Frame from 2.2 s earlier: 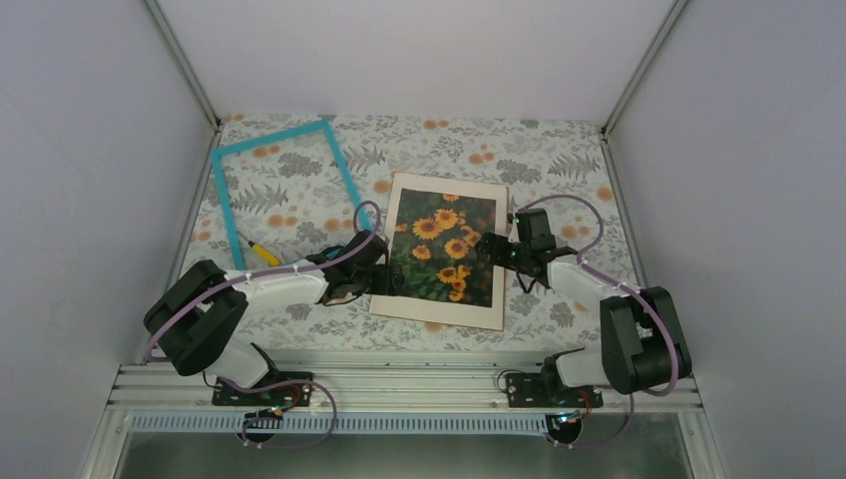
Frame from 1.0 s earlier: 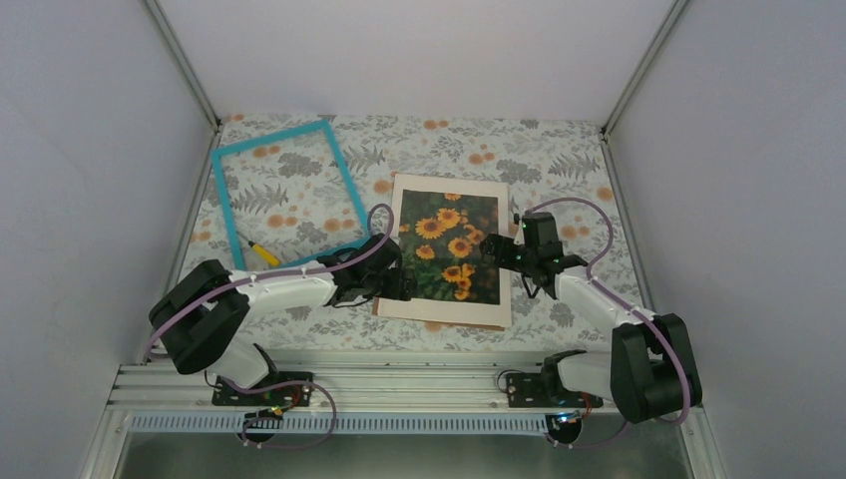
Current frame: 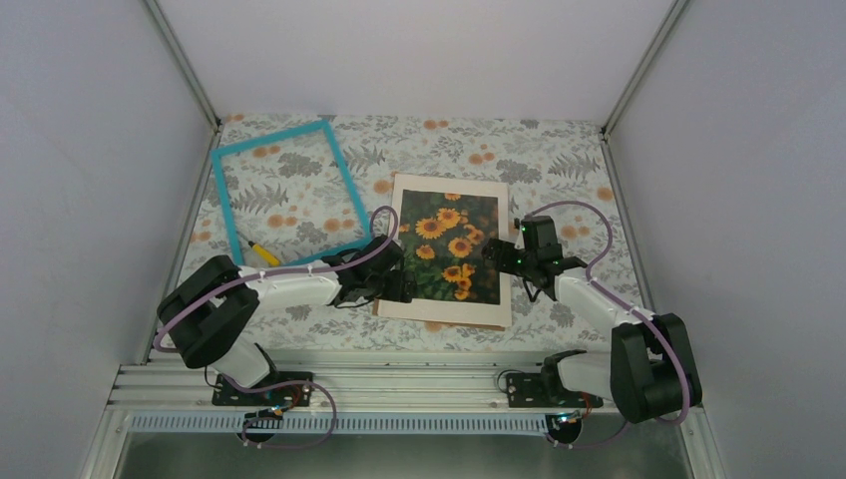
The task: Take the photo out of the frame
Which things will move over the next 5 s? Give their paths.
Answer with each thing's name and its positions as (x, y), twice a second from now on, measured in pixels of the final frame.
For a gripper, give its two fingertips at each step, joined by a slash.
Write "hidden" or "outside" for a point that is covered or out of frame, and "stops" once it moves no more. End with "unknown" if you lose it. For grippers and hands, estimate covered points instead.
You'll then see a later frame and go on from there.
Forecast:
cream mat border: (448, 249) (452, 247) (456, 245) (462, 241) (472, 236) (472, 236) (472, 236) (474, 235) (479, 232) stops
robot's left gripper: (385, 284)/(416, 288) (392, 283)/(423, 288) (397, 282)/(427, 287) (406, 279)/(436, 284) (429, 268)/(458, 273) (414, 259)/(444, 262) (369, 273)/(399, 272) (360, 285)/(390, 283) (365, 287)/(395, 286) (381, 292)/(408, 290) (390, 292)/(412, 290)
robot's right gripper: (484, 250)/(518, 259) (484, 251)/(518, 260) (488, 251)/(522, 261) (486, 253)/(520, 262) (485, 252)/(518, 261) (465, 261)/(498, 263) (423, 276)/(458, 265) (416, 289)/(451, 271) (430, 287)/(466, 273) (445, 282)/(483, 272) (442, 280)/(479, 273)

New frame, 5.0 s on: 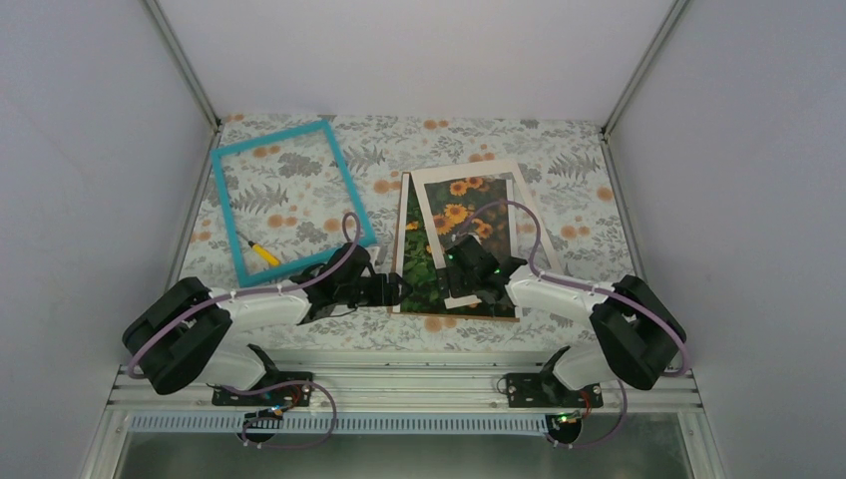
robot's left gripper: (389, 291)/(412, 290) (391, 294)/(414, 292) (396, 293)/(419, 291) (392, 292)/(417, 290) (392, 293)/(419, 292) (394, 293)/(420, 292) (397, 292)/(423, 291) (396, 292)/(422, 291) (400, 284)/(424, 281) (399, 273)/(422, 267) (403, 267)/(426, 263)
robot's right gripper: (441, 279)/(479, 272) (442, 280)/(479, 275) (441, 279)/(478, 274) (450, 271)/(487, 269) (482, 267)/(518, 279) (494, 277)/(527, 295) (488, 278)/(520, 295) (485, 279)/(517, 295) stops

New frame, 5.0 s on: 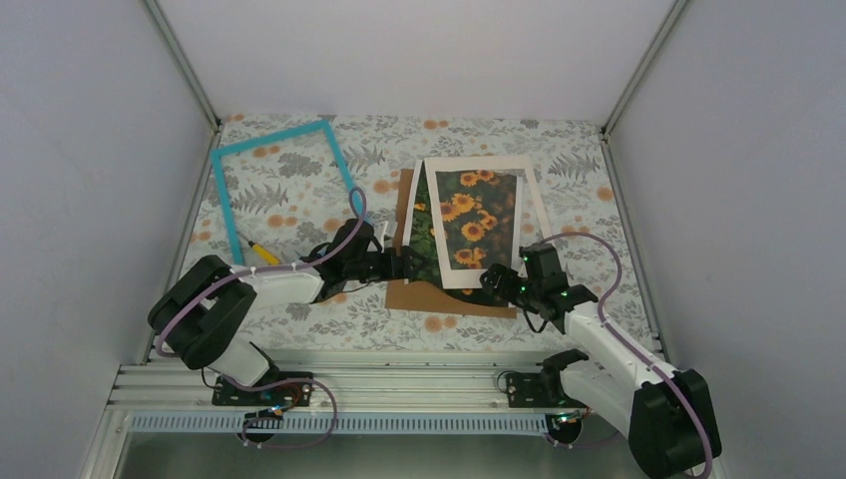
robot's left gripper: (405, 266)/(427, 262) (404, 258)/(427, 255) (399, 253)/(424, 250) (384, 265)/(411, 263) (387, 273)/(415, 273) (387, 273)/(416, 273) (385, 274)/(413, 273) (387, 275)/(415, 274) (385, 276)/(412, 274) (378, 274)/(407, 271) (385, 270)/(412, 266)

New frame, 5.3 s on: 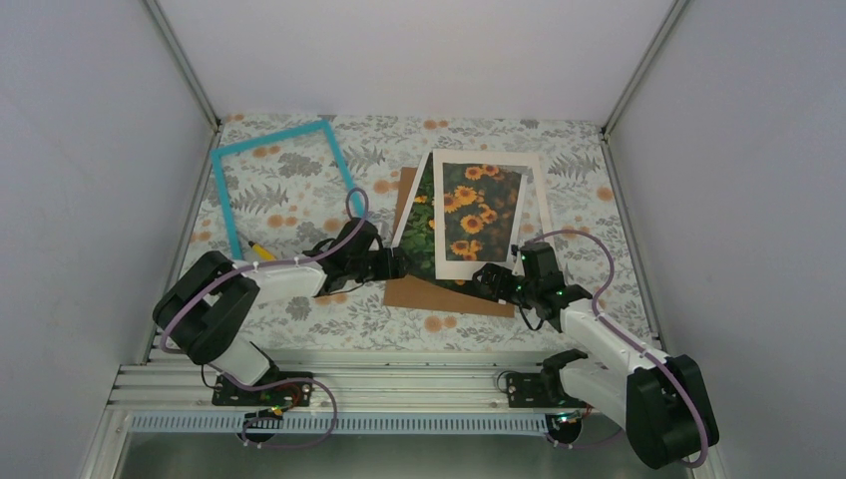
sunflower photo: (464, 224) (464, 224) (464, 224) (466, 222) (467, 220) (452, 227) (432, 234) (405, 229) (376, 210) (368, 186) (392, 169)
robot's left gripper: (388, 267)/(413, 263) (394, 256)/(419, 252) (402, 235)/(424, 231) (414, 215)/(431, 212) (420, 216)/(423, 215) (411, 223)/(412, 223) (391, 233)/(391, 233) (366, 227)/(367, 227) (339, 206)/(339, 206) (330, 176)/(330, 176) (395, 165)/(395, 166)
robot's right gripper: (474, 277)/(505, 288) (474, 277)/(504, 288) (473, 277)/(504, 288) (471, 276)/(502, 286) (471, 276)/(501, 286) (471, 277)/(502, 286) (473, 280)/(504, 290) (473, 279)/(504, 289) (474, 276)/(505, 285) (474, 276)/(505, 286) (476, 262)/(506, 270)

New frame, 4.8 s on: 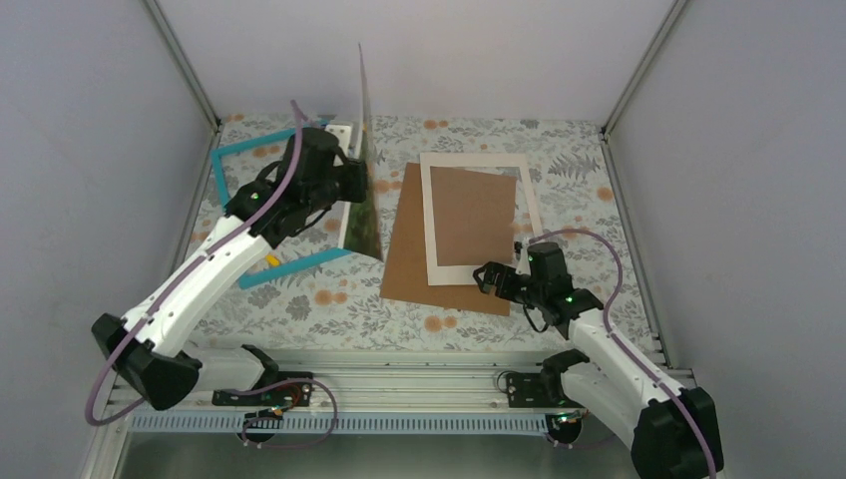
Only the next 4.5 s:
sunflower photo: (364, 172) (435, 165) (458, 187) (456, 216) (455, 228) (455, 235) stops
robot's left gripper: (364, 167)/(365, 167) (433, 160)/(434, 160) (439, 184)/(439, 184) (420, 213)/(421, 213) (416, 229)/(417, 229) (404, 236)/(413, 234) (363, 226)/(391, 220) (281, 217)/(320, 203) (242, 242)/(282, 226) (234, 248)/(273, 229)
robot's right gripper: (474, 273)/(505, 282) (481, 249)/(512, 256) (493, 243)/(525, 249) (492, 244)/(524, 251) (492, 244)/(524, 251) (492, 244)/(524, 251) (496, 238)/(530, 245) (513, 222)/(552, 229) (533, 216)/(575, 224) (532, 217)/(574, 225)

